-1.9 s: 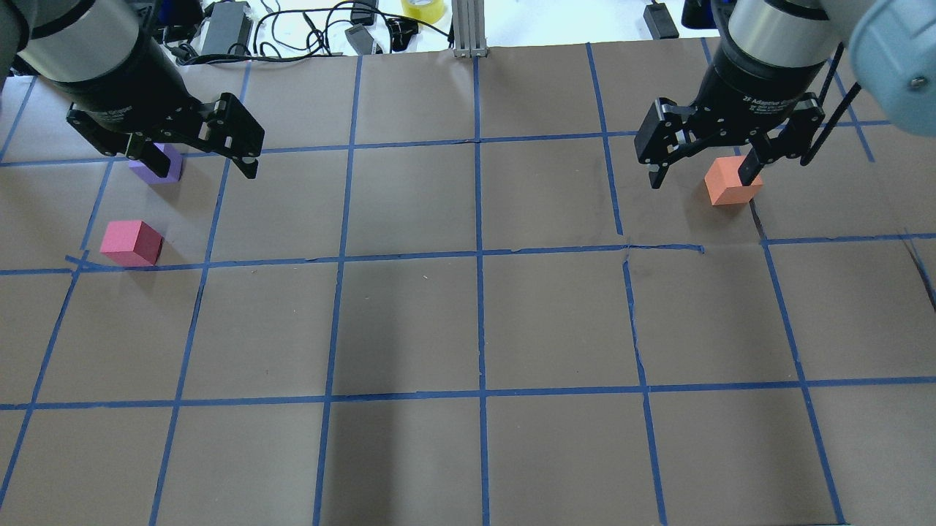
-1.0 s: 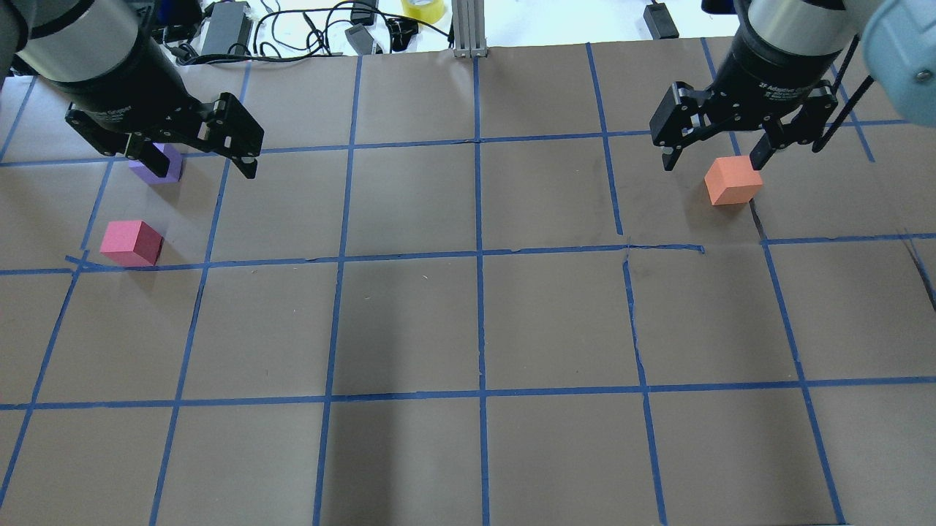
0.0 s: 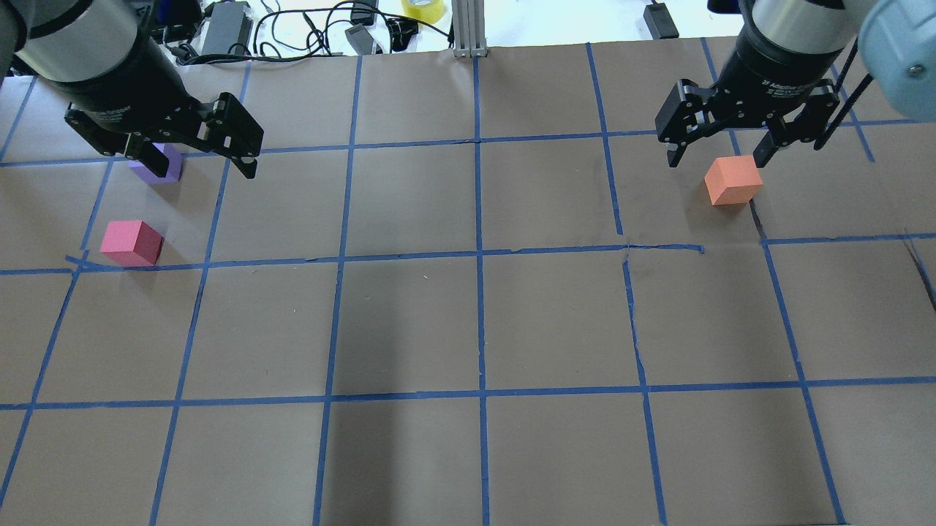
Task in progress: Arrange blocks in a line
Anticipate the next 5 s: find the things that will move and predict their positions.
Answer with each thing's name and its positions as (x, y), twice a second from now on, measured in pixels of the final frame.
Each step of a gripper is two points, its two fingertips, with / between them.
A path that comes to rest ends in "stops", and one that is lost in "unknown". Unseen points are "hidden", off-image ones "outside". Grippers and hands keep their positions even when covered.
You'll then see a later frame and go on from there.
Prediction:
orange block: (733, 180) (733, 180) (733, 180) (733, 180) (733, 180) (733, 180) (733, 180) (733, 180) (737, 180) (735, 171) (647, 170)
robot's right gripper: (674, 160)/(753, 161) (671, 162)/(749, 163) (704, 146)/(776, 144) (735, 137)/(796, 127) (734, 141)/(785, 125) (723, 151)/(773, 141) (714, 165)/(763, 159) (717, 176)/(767, 170) (717, 181)/(756, 177) (718, 174)/(751, 171) (629, 153)/(665, 153)

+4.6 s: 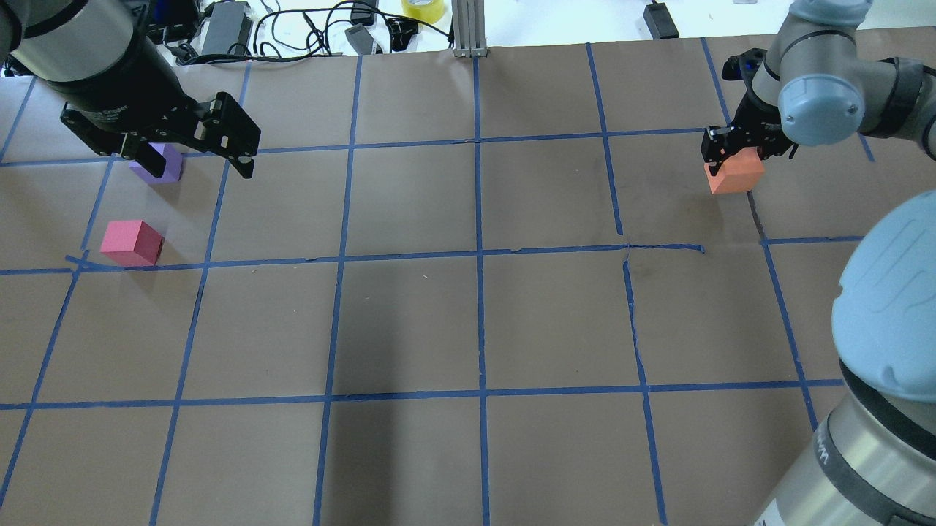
orange block: (734, 169) (636, 170) (537, 171) (491, 183) (462, 197) (453, 204) stops
robot's left gripper: (167, 172)/(248, 171) (168, 172)/(249, 171) (168, 172)/(249, 172) (165, 179)/(246, 180) (165, 179)/(245, 184) (165, 178)/(245, 184) (163, 176)/(244, 182) (162, 171)/(242, 176) (194, 168)/(269, 171) (278, 158)/(344, 156) (352, 164)/(410, 156)
robot's right gripper: (714, 171)/(747, 168) (614, 153)/(650, 153) (518, 167)/(552, 168) (467, 185)/(500, 186) (447, 199)/(478, 199) (437, 206)/(471, 206) (424, 194)/(474, 195) (459, 153)/(515, 156) (543, 126)/(608, 125) (604, 148)/(675, 135) (609, 182)/(680, 169)

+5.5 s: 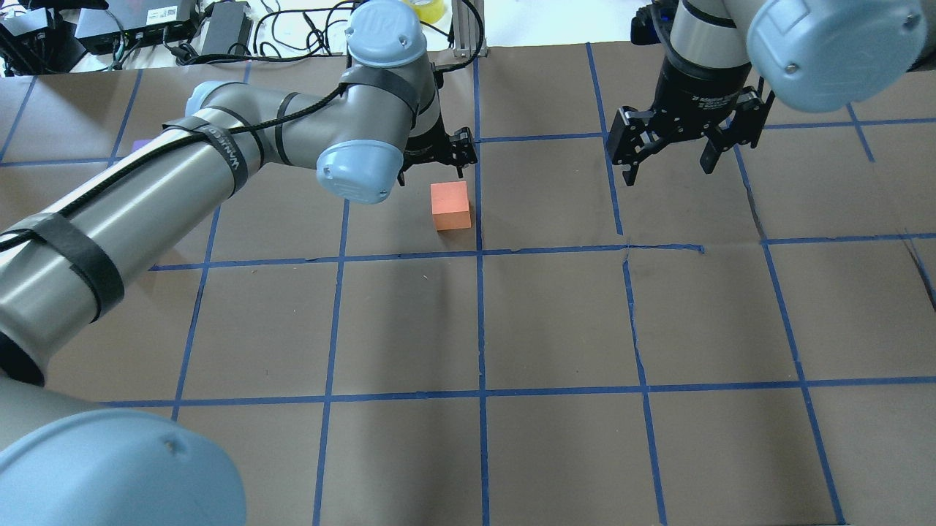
orange block: (450, 206) (450, 206) (450, 206) (450, 206) (451, 206) (455, 206) (449, 192) (406, 180) (318, 176) (221, 176) (144, 179)
robot's left gripper: (407, 181)/(460, 172) (426, 183)/(476, 176) (428, 200)/(477, 194) (428, 209)/(476, 204) (430, 209)/(478, 205) (443, 210)/(473, 208) (438, 196)/(468, 194) (400, 185)/(430, 181) (309, 178)/(339, 175) (209, 181)/(241, 178) (132, 186)/(165, 184)
robot's right gripper: (631, 180)/(703, 169) (651, 170)/(724, 163) (656, 161)/(732, 154) (656, 157)/(733, 150) (654, 156)/(731, 149) (655, 157)/(731, 150) (657, 157)/(733, 150) (660, 156)/(737, 148) (662, 151)/(739, 143) stops

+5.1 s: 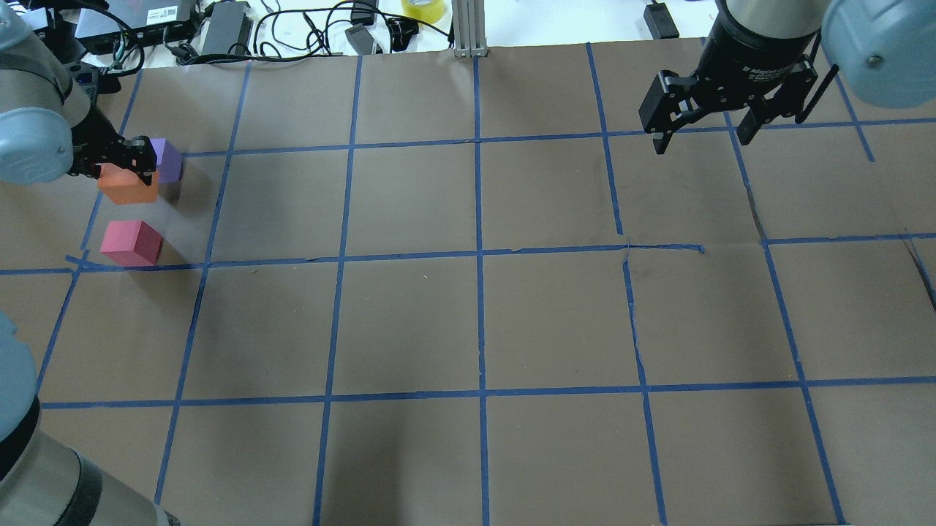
orange block: (127, 180) (113, 175) (117, 175) (121, 171) (130, 171) (131, 176) (132, 186) (138, 198) (144, 206) stops
robot's left gripper: (118, 185)/(152, 183) (102, 180)/(134, 178) (107, 178)/(138, 180) (113, 172)/(143, 175) (122, 173)/(150, 175) (124, 177)/(153, 179) (121, 190)/(149, 191) (131, 202)/(158, 202) (137, 211)/(164, 211) stops

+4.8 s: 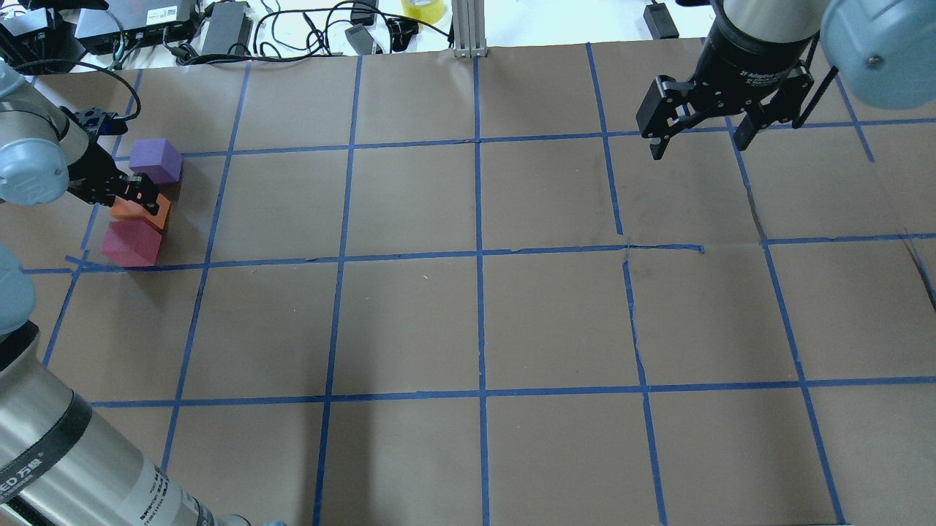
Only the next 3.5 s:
robot's left gripper: (133, 214)/(160, 214) (127, 209)/(160, 209) (106, 190)/(143, 190) (40, 182)/(89, 181) outside/(41, 188) (76, 179)/(155, 169) (185, 175)/(263, 172) (202, 170)/(281, 170)

